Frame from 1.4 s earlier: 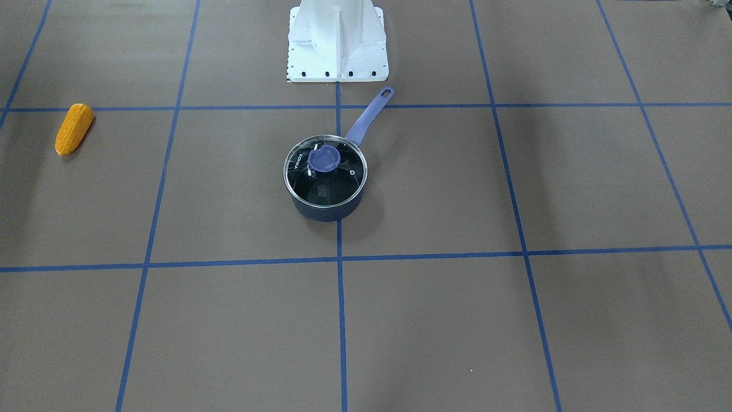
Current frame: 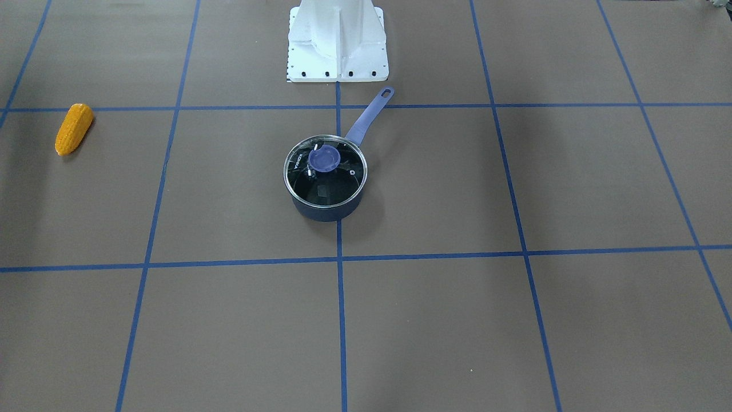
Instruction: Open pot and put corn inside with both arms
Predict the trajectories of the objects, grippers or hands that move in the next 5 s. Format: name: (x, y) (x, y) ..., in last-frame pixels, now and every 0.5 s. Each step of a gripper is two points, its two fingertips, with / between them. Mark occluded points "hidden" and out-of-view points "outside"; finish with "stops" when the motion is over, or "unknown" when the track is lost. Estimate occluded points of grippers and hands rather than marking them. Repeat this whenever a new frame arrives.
robot's left gripper: outside outside (711, 201)/(662, 181) (557, 197)/(510, 187) (412, 158)/(366, 154) (350, 154)/(306, 155) (346, 153)/(304, 155) (345, 155)/(302, 156) (344, 157)/(301, 158) (345, 163)/(304, 164) (341, 166)/(311, 167)

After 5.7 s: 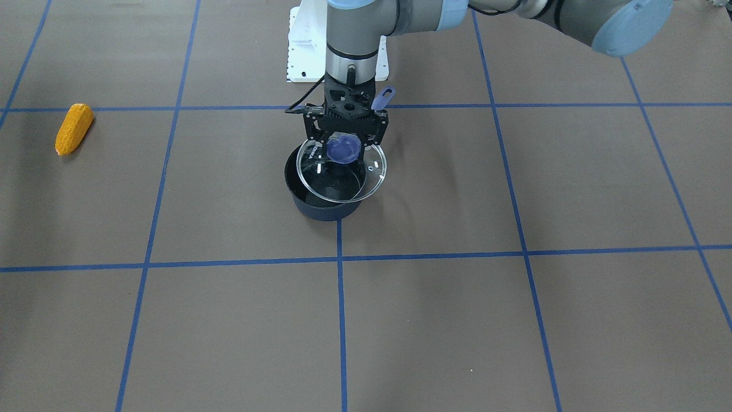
glass lid with blue knob: (342, 167) (455, 173) (524, 173) (569, 169) (614, 165) stops
robot's left gripper: (361, 160)/(329, 157) (465, 168)/(432, 160) (587, 171)/(556, 157) (633, 165)/(606, 151) (636, 166)/(612, 152) (641, 169)/(613, 154) (667, 169)/(631, 151) outside/(716, 151) outside outside outside
robot's right gripper: outside outside outside outside outside outside outside outside (9, 151)/outside (42, 131)/outside (64, 135)/(22, 133)

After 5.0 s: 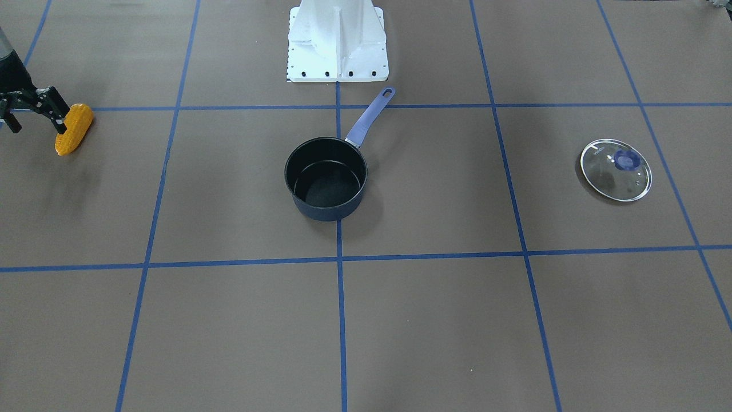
yellow corn cob: (74, 128) (75, 130) (75, 131) (77, 132) (155, 159) (233, 185) (278, 193) (300, 190) (323, 186) (332, 184) (332, 184)
robot's right gripper: (64, 135)/(22, 133) (82, 140)/(42, 137) (91, 144)/(70, 143) (91, 149)/(75, 149) (118, 177)/(102, 178) (224, 208)/(206, 208) (334, 205)/(317, 204) (355, 199)/(321, 196) (303, 238)/(255, 233) (97, 279)/(33, 284) outside

